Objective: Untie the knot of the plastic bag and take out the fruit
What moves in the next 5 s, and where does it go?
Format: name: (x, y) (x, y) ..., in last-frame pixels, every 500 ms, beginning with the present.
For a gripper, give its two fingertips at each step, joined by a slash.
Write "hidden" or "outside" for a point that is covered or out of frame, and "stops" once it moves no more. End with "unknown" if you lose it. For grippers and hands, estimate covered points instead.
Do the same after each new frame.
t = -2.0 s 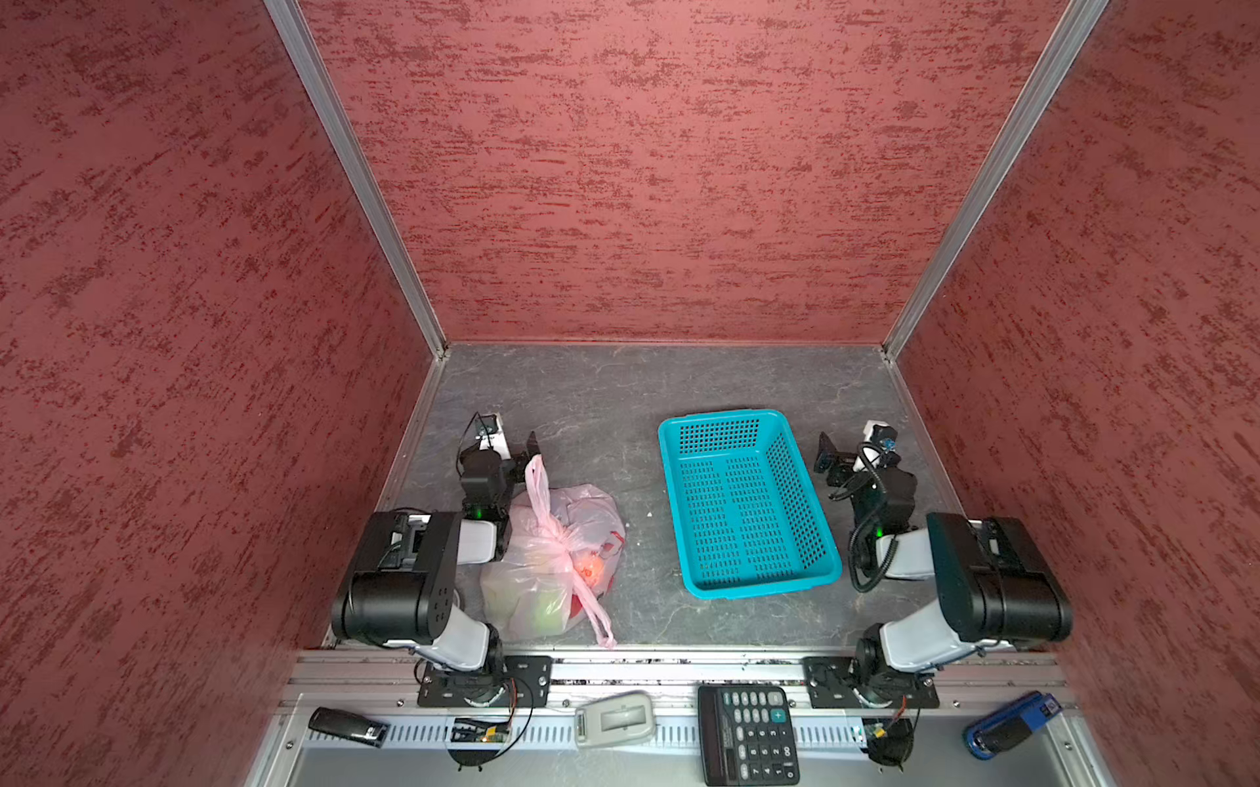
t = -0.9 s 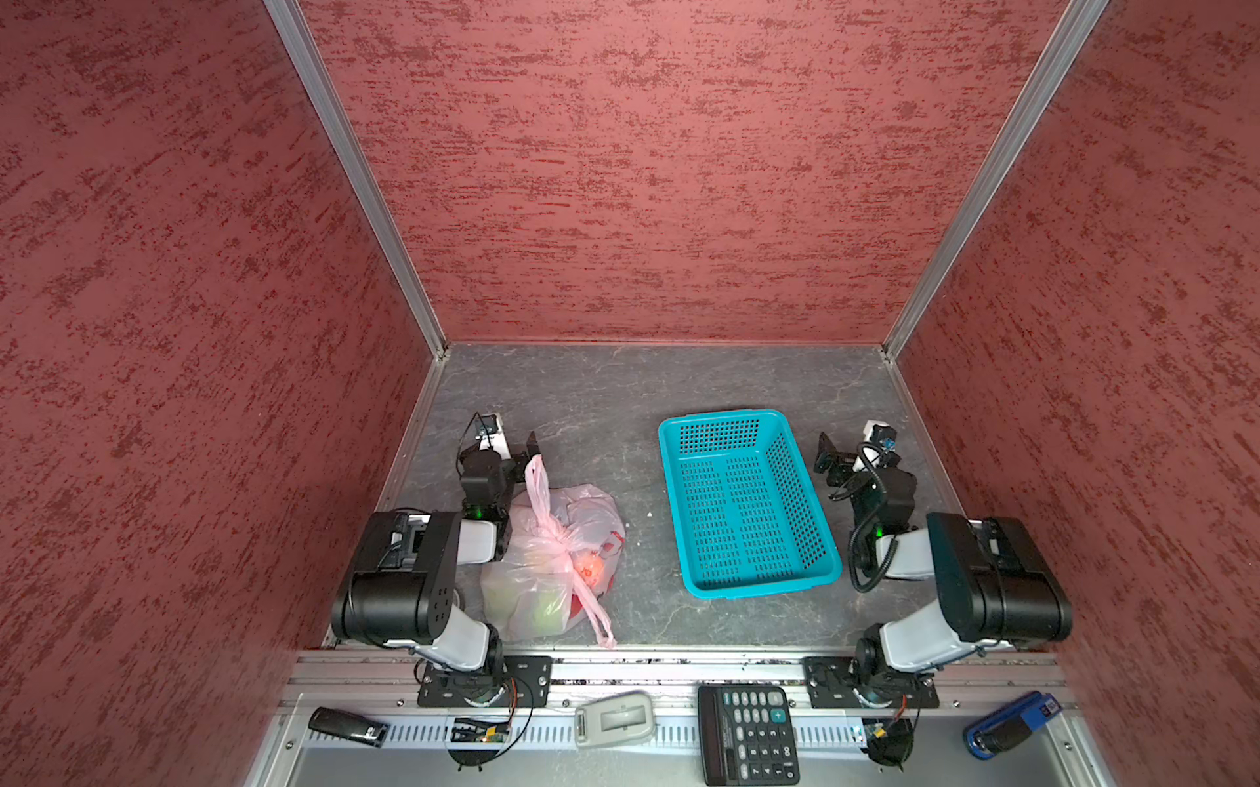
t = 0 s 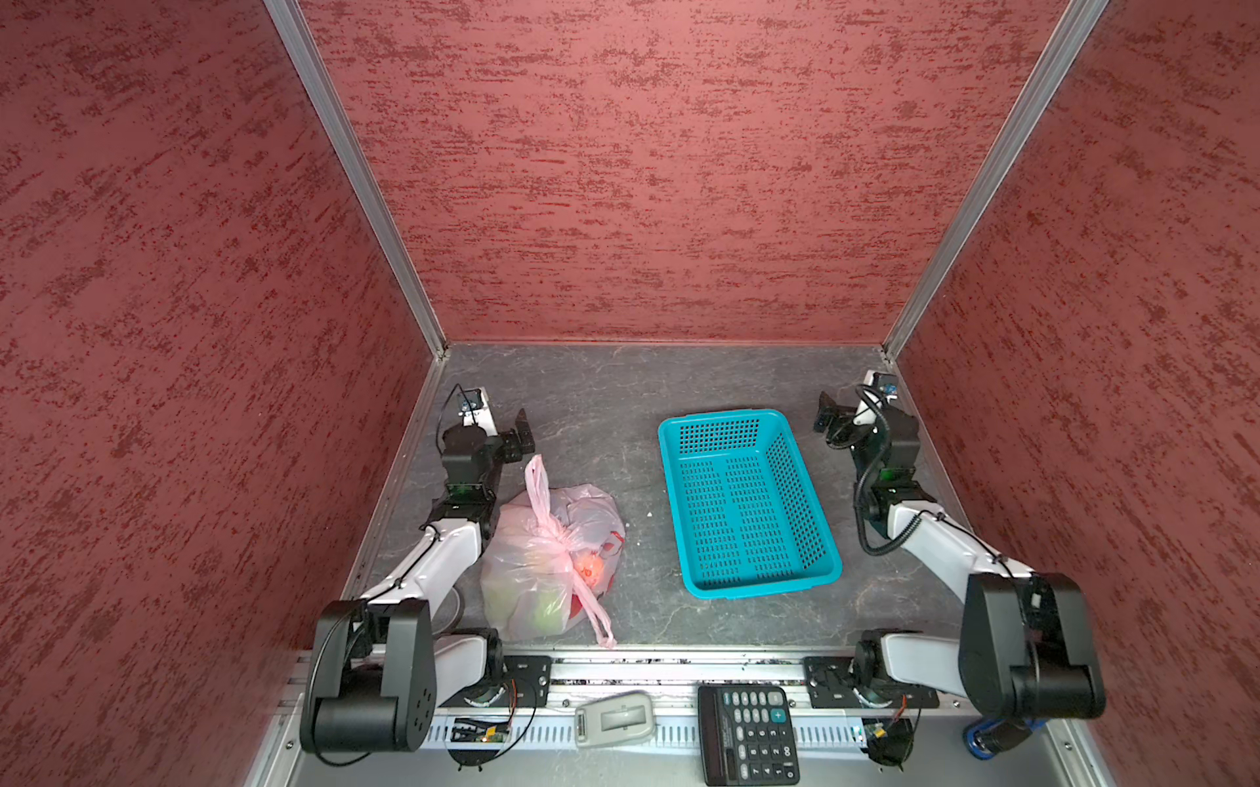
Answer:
teal plastic basket: (746, 502) (746, 502) (746, 502) (746, 502) (746, 485) (788, 447) (826, 401) (847, 391) stops
left gripper: (522, 409)/(532, 441) (533, 404)/(539, 431) (556, 403)/(556, 431) (561, 411)/(559, 436) (565, 415)/(563, 440) (569, 413)/(567, 439) (571, 413)/(569, 439) (571, 412)/(569, 437) (568, 424)/(565, 447) (577, 485)/(563, 501) (587, 531)/(566, 545)
right gripper: (823, 393)/(815, 427) (729, 421)/(734, 451) (662, 482)/(671, 508) (663, 506)/(673, 523) (671, 511)/(684, 522) (717, 462)/(731, 468) (750, 407)/(764, 411) (771, 392)/(785, 396) (761, 381)/(773, 390) (729, 378)/(736, 399) (725, 393)/(731, 420)

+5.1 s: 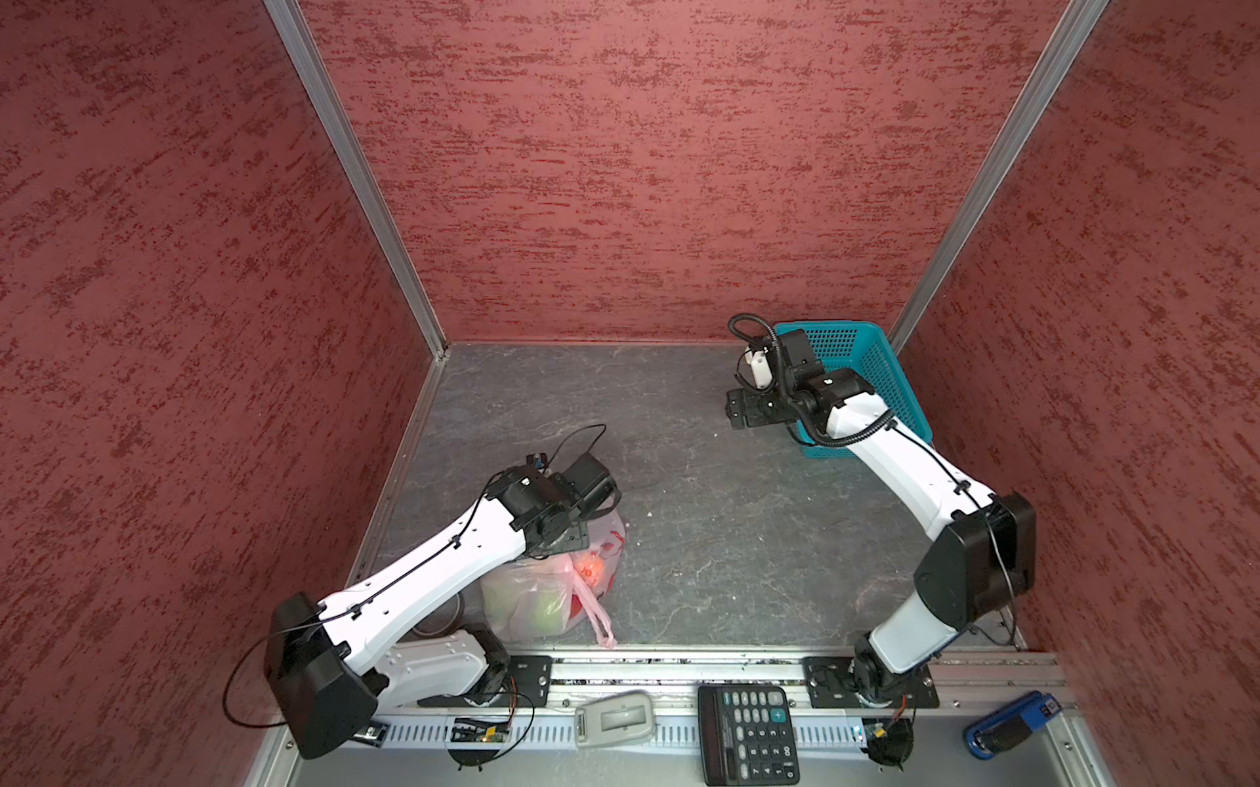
pink plastic bag of fruit: (553, 567) (553, 568) (583, 552) (658, 521) (699, 515) (697, 515) (697, 513) (699, 510) (696, 504) (691, 496) (688, 494)
orange fruit: (589, 571) (591, 571) (618, 555) (685, 532) (719, 538) (719, 540) (717, 541) (712, 539) (704, 535) (694, 528) (690, 527)
left gripper: (589, 539)/(567, 553) (583, 545)/(560, 558) (614, 527)/(593, 538) (683, 495)/(668, 506) (718, 493)/(710, 508) (709, 512)/(701, 526) (707, 515)/(699, 530) (702, 514)/(694, 528) (670, 504)/(664, 517) (623, 489)/(621, 501) (617, 485)/(615, 498)
right gripper: (727, 397)/(732, 425) (732, 407)/(740, 436) (738, 418)/(746, 447) (752, 432)/(758, 462) (758, 455)/(766, 484) (741, 492)/(757, 518) (731, 501)/(749, 526) (723, 506)/(739, 529) (740, 501)/(751, 522) (770, 491)/(772, 510) (764, 487)/(774, 510)

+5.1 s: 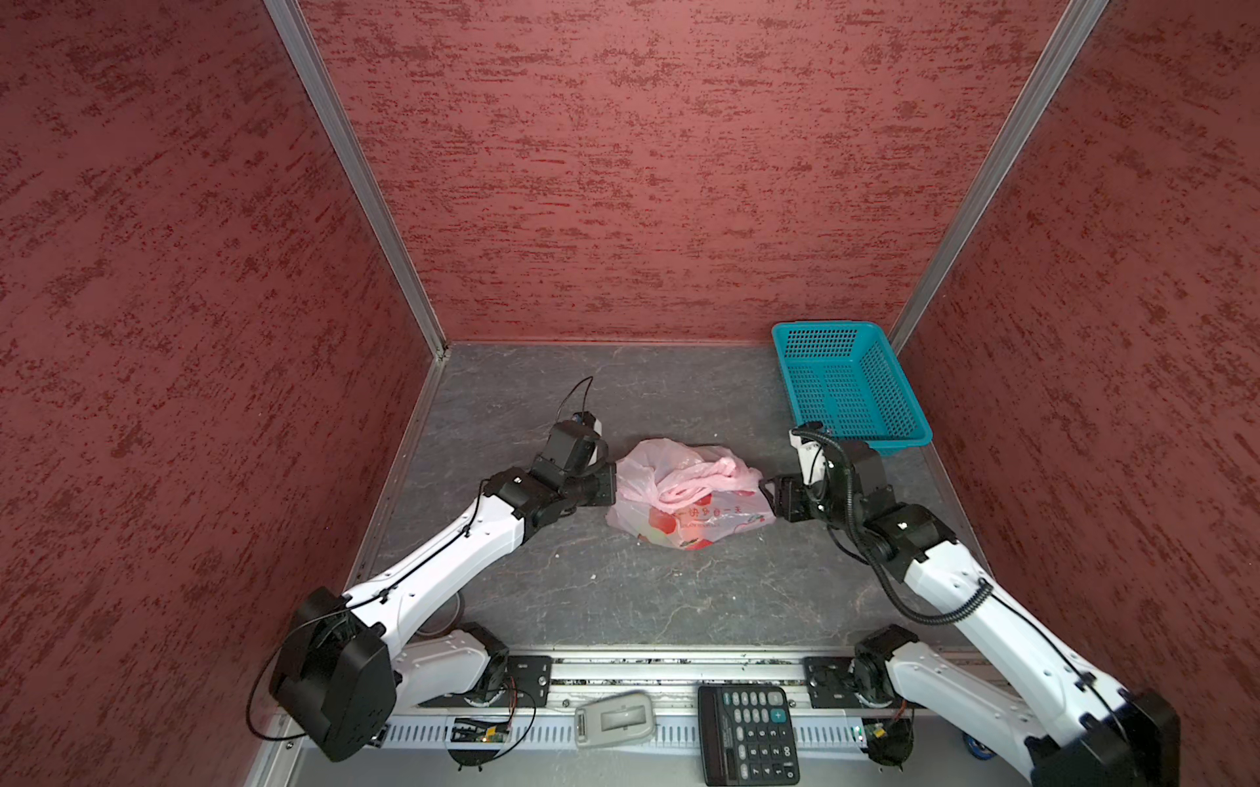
left gripper: (616, 484)/(614, 498) (622, 478)/(620, 492) (612, 478)/(610, 492) (599, 479)/(597, 493) (601, 472)/(600, 486) (673, 462)/(667, 483) (669, 463)/(663, 481) (623, 451)/(619, 466) (609, 445)/(604, 462) (622, 443)/(616, 462) (630, 435)/(624, 455)
right gripper: (762, 486)/(774, 510) (715, 502)/(732, 527) (722, 491)/(734, 512) (741, 481)/(748, 497) (768, 466)/(771, 484) (759, 456)/(765, 477) (758, 453)/(767, 474) (760, 453)/(770, 472) (747, 439)/(762, 463) (727, 417)/(748, 449) (682, 429)/(703, 456)

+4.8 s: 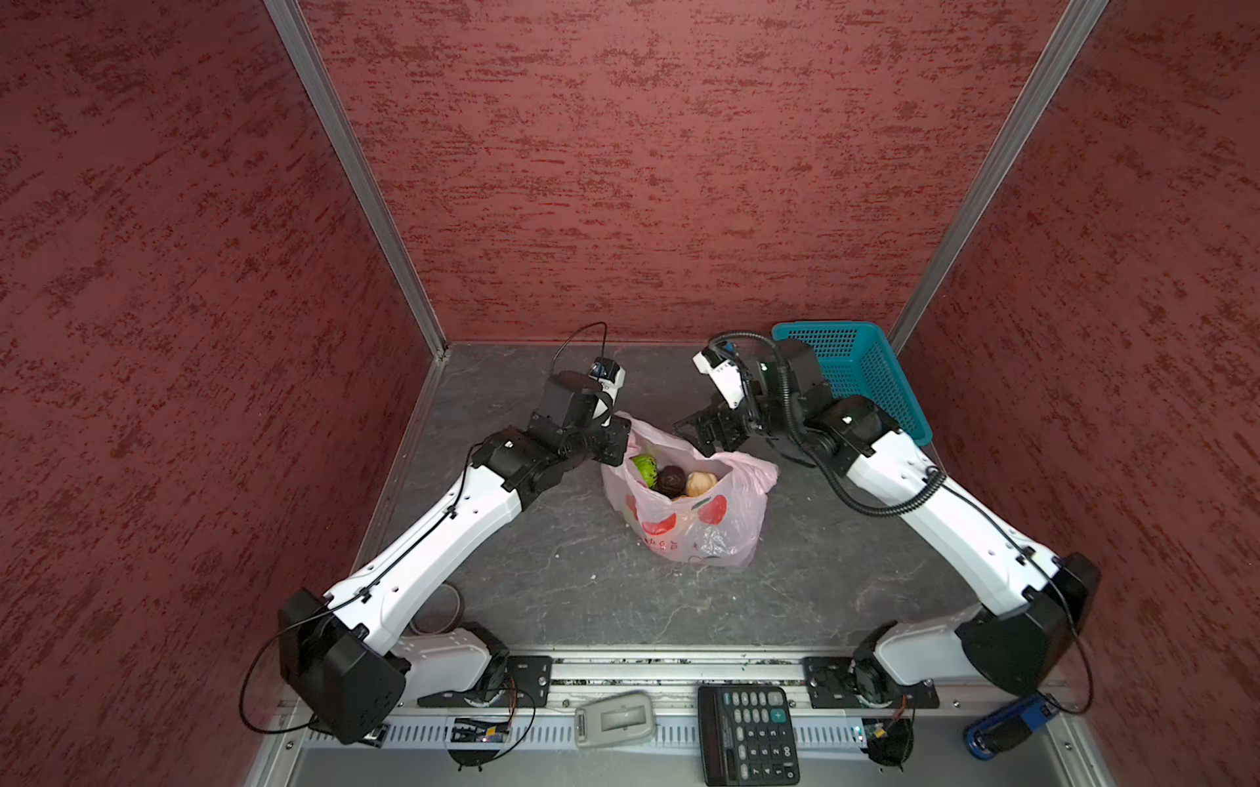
pink plastic bag of fruit: (689, 496) (685, 493) (681, 492) (676, 493) (672, 494) (671, 494) (671, 495) (671, 496) (663, 490) (648, 480) (648, 478)
left gripper: (628, 437)/(622, 456) (634, 433)/(626, 454) (635, 436)/(628, 458) (635, 444)/(628, 466) (634, 453)/(628, 474) (633, 453)/(627, 472) (633, 451)/(626, 468) (632, 449)/(624, 463) (620, 456)/(612, 471) (607, 478)/(603, 496) (614, 474)/(610, 492)
right gripper: (681, 425)/(703, 453) (683, 436)/(703, 461) (686, 437)/(706, 461) (690, 429)/(711, 455) (694, 422)/(716, 450) (693, 422)/(716, 450) (690, 422)/(714, 451) (688, 423)/(713, 452) (670, 408)/(691, 433) (641, 387)/(657, 403) (652, 405)/(685, 425)

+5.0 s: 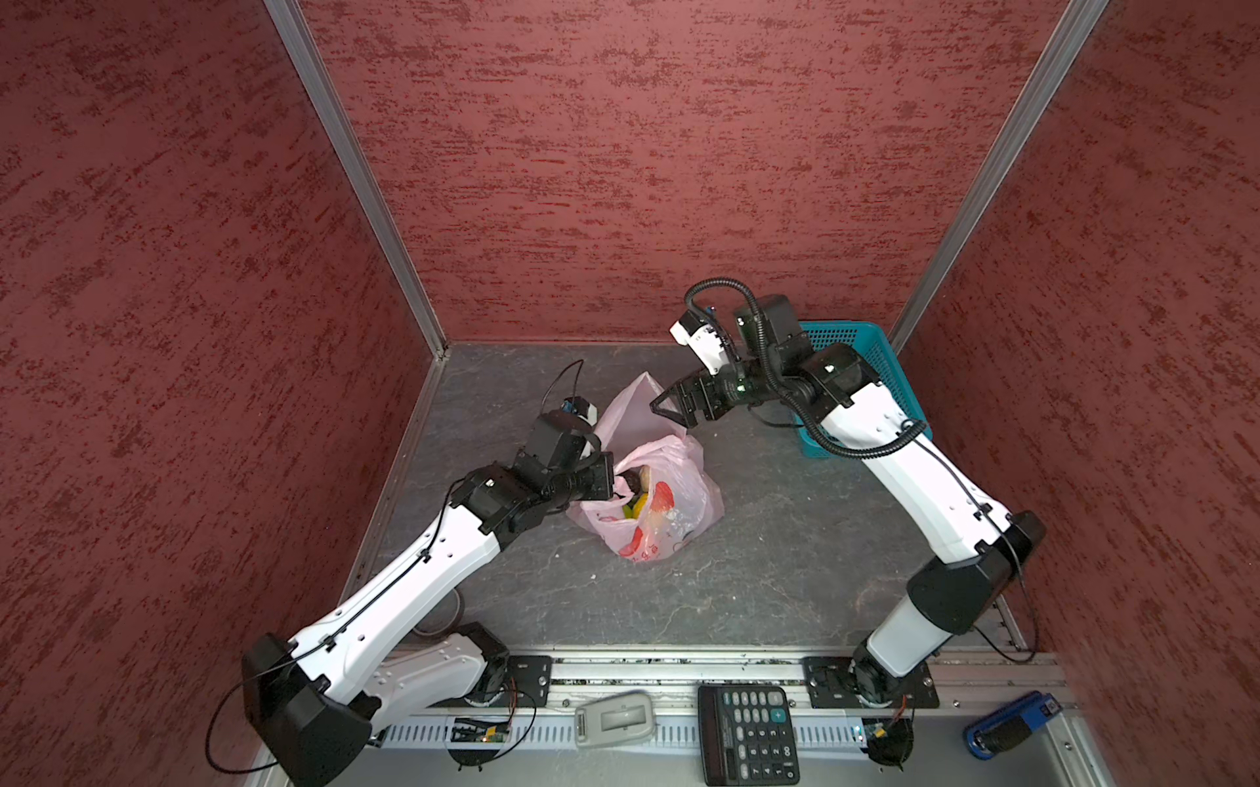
pink plastic bag of fruit: (648, 478) (652, 478) (667, 492) (677, 484) (675, 484) (673, 484) (673, 485) (671, 498) (682, 510) (691, 532) (693, 525)
left gripper: (614, 474)/(610, 492) (610, 474)/(606, 492) (608, 478)/(604, 496) (614, 480)/(610, 498) (620, 470)/(616, 488) (621, 468)/(618, 486) (623, 463)/(621, 480) (626, 458)/(624, 476) (623, 489)/(620, 506) (637, 541)/(631, 558) (647, 547)/(641, 564)
right gripper: (652, 405)/(685, 425) (622, 439)/(652, 453) (677, 468)/(689, 484) (691, 462)/(705, 484) (648, 480)/(669, 498) (651, 491)/(671, 511) (665, 518)/(685, 541) (669, 555)/(689, 578) (660, 528)/(677, 545) (686, 525)/(698, 545) (678, 526)/(691, 546)

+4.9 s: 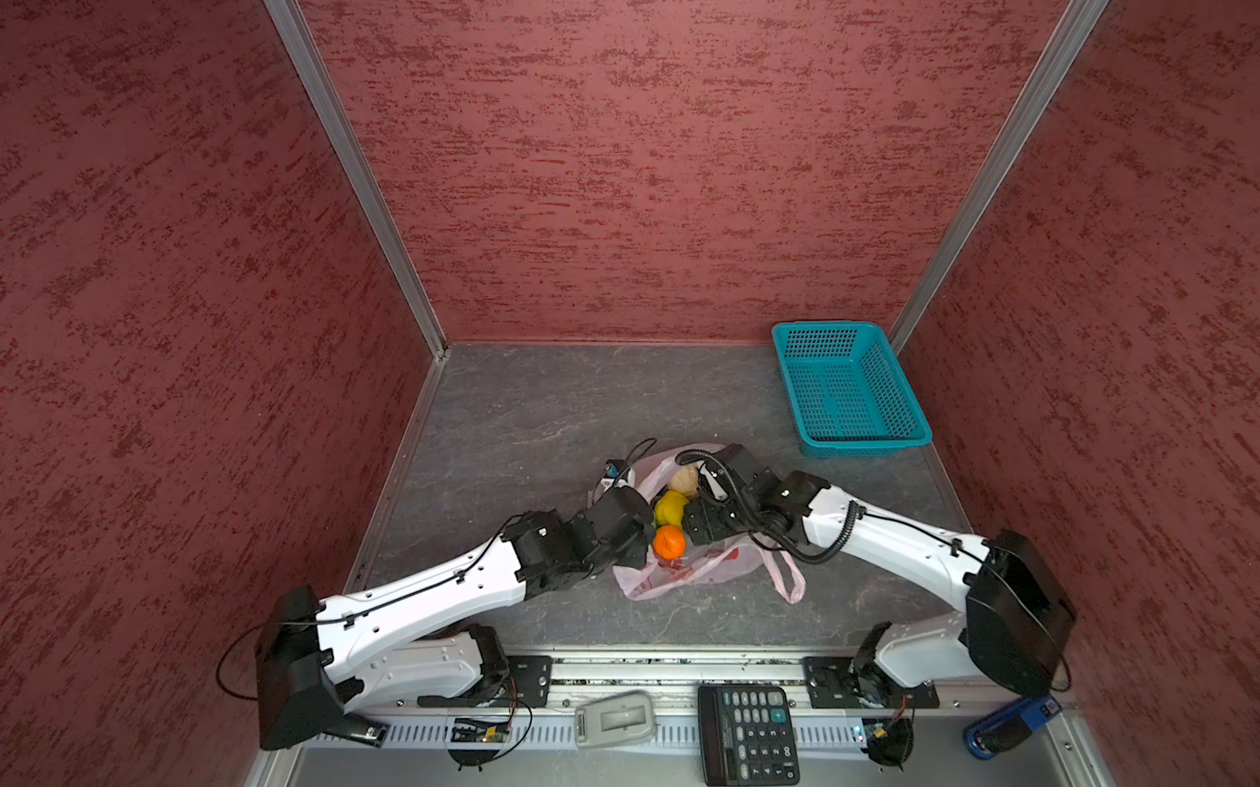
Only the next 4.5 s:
orange fruit: (669, 541) (667, 545) (669, 545) hidden hidden hidden hidden (841, 403) (842, 420) (843, 423)
right gripper: (683, 523)/(695, 543) (658, 537)/(675, 557) (656, 541)/(673, 561) (656, 545)/(673, 563) (652, 539)/(669, 559) (730, 468)/(745, 489) (808, 397)/(820, 420) (829, 388)/(848, 411) (827, 401)/(858, 424) (823, 399)/(850, 424)

